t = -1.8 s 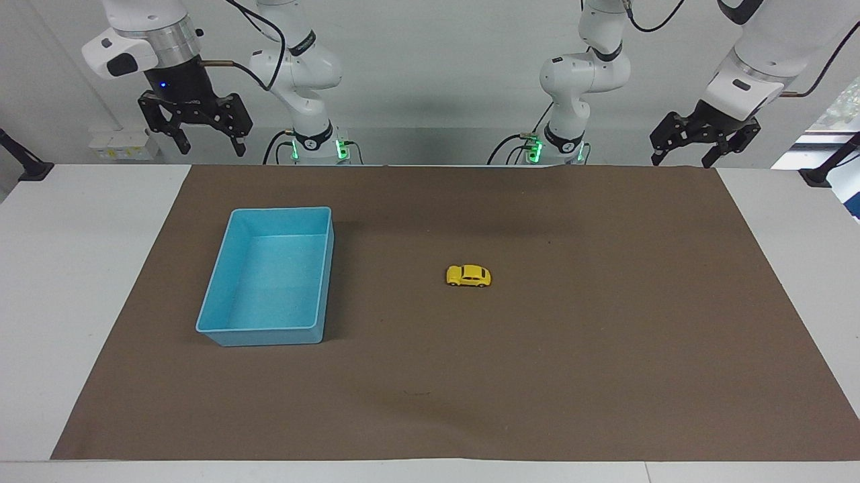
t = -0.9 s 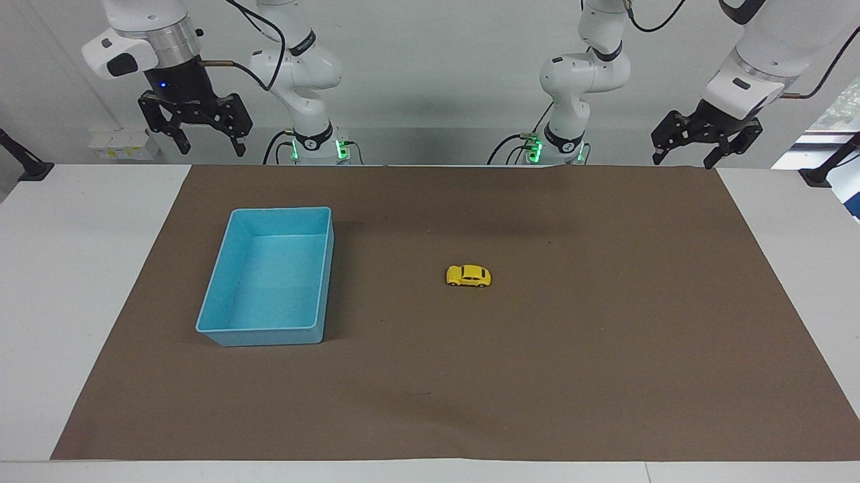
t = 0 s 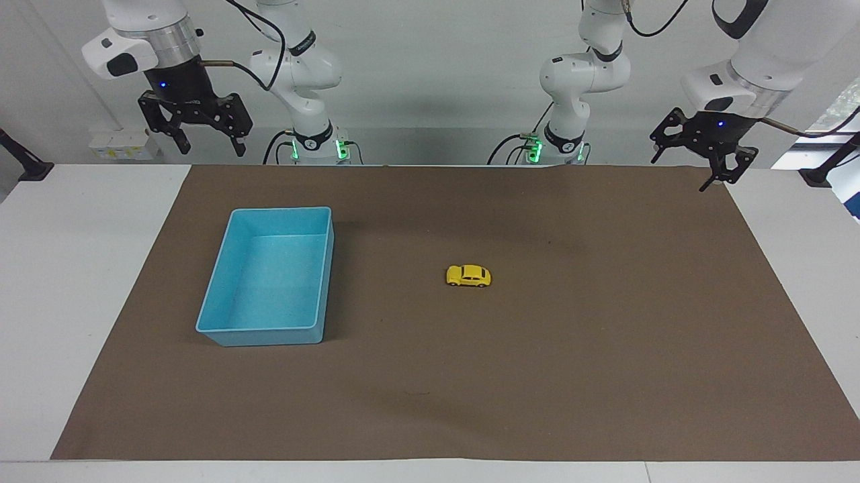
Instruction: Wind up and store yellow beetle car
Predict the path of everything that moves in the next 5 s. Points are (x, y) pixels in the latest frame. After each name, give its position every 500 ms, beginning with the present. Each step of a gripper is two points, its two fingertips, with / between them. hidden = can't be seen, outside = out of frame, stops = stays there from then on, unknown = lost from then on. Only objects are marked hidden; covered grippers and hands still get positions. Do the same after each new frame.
robot's left gripper: (657, 161)/(702, 187) (645, 182)/(676, 216) (607, 213)/(625, 250) (554, 244)/(562, 280) (510, 255)/(514, 287) (478, 255)/(482, 286) (466, 255)/(471, 285) (465, 254)/(471, 283) (465, 257)/(469, 281) (466, 265)/(469, 278) (469, 265)/(473, 278)

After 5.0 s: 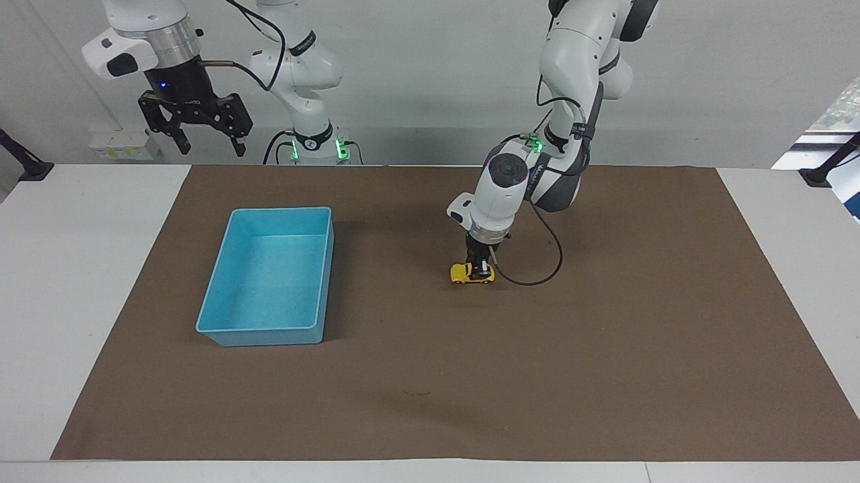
yellow beetle toy car: (472, 272) (481, 274) (492, 274) (505, 274) (517, 274) (499, 274) (416, 278) (352, 282) stops
robot's left gripper: (470, 265)/(473, 278) (479, 265)/(483, 278) (491, 265)/(495, 279) (503, 265)/(507, 279) (517, 265)/(520, 279) (524, 258)/(532, 286) (552, 247)/(571, 278) (598, 242)/(637, 264) (629, 238)/(676, 242) (658, 214)/(703, 214) (662, 190)/(707, 189)

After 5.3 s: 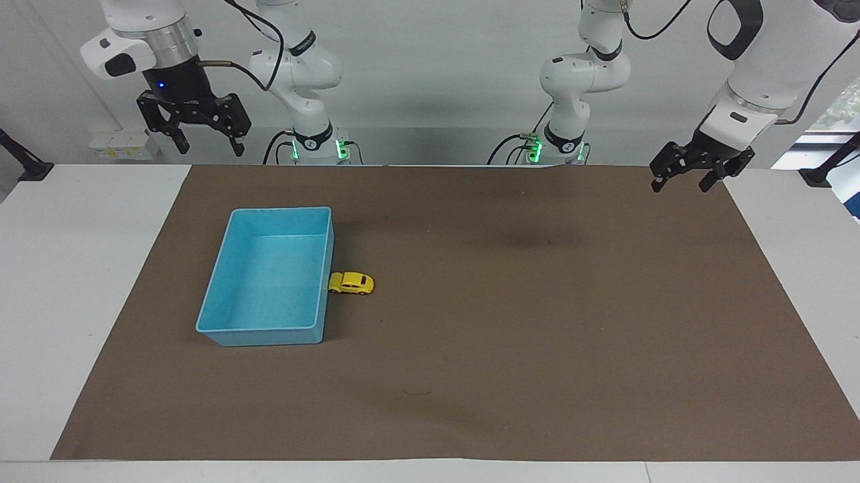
robot's right gripper: (187, 149)/(238, 152) (191, 153)/(246, 147) (214, 158)/(262, 137) (233, 161)/(275, 135) (252, 165)/(290, 137) (277, 176)/(308, 145) (328, 210)/(345, 175) (334, 240)/(346, 206) (334, 249)/(346, 215) (336, 265)/(347, 231) (337, 268)/(347, 235)

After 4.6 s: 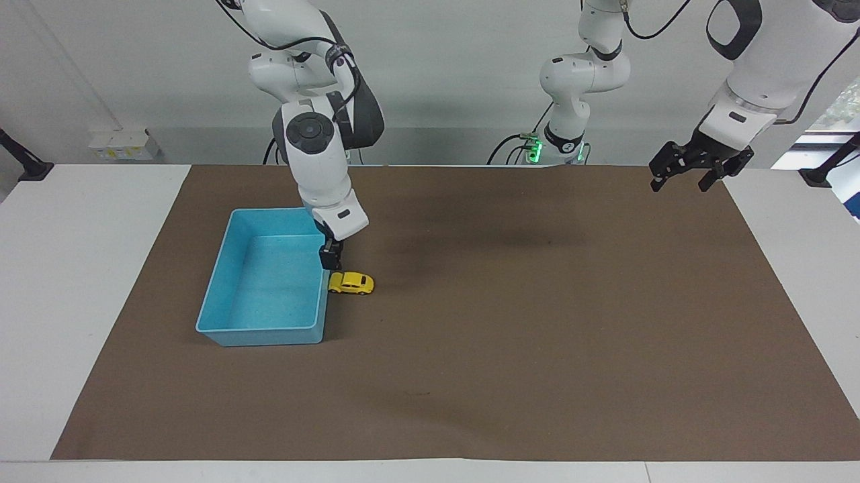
yellow beetle toy car: (351, 283) (351, 283) (351, 283) (351, 283) (351, 283) (351, 283) (352, 282) (355, 279) (356, 269) (341, 261) (306, 258)
robot's right gripper: (337, 266)/(347, 233) (337, 271)/(347, 238) (343, 280)/(351, 248) (349, 285)/(355, 255) (348, 286)/(353, 262) (346, 287)/(349, 268) (348, 285)/(350, 272) (352, 284)/(354, 270) (353, 277)/(356, 263) (339, 261)/(343, 246) (297, 264)/(301, 248)

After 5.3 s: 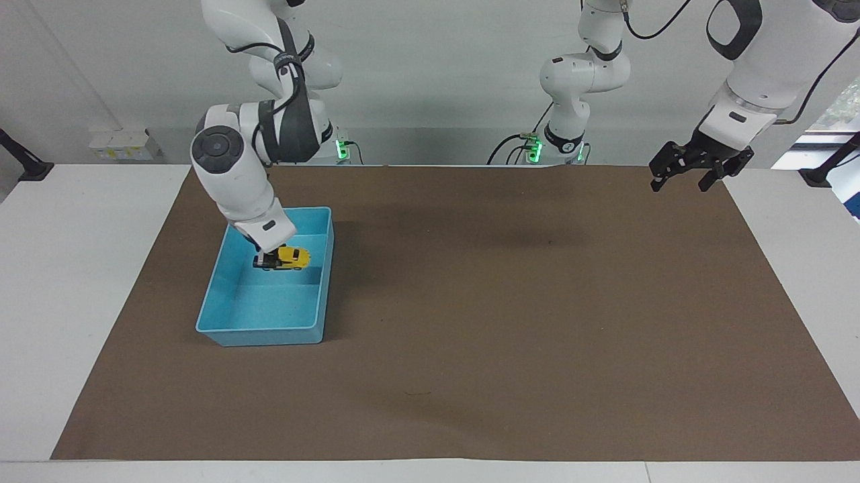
robot's right gripper: (277, 262)/(280, 247) (269, 263)/(272, 248) (278, 271)/(281, 258) (281, 277)/(284, 260) (274, 282)/(282, 249) (268, 266)/(286, 232) (242, 237)/(278, 209) (235, 207)/(281, 190) (252, 197)/(300, 184) (241, 193)/(290, 183) (232, 193)/(281, 185)

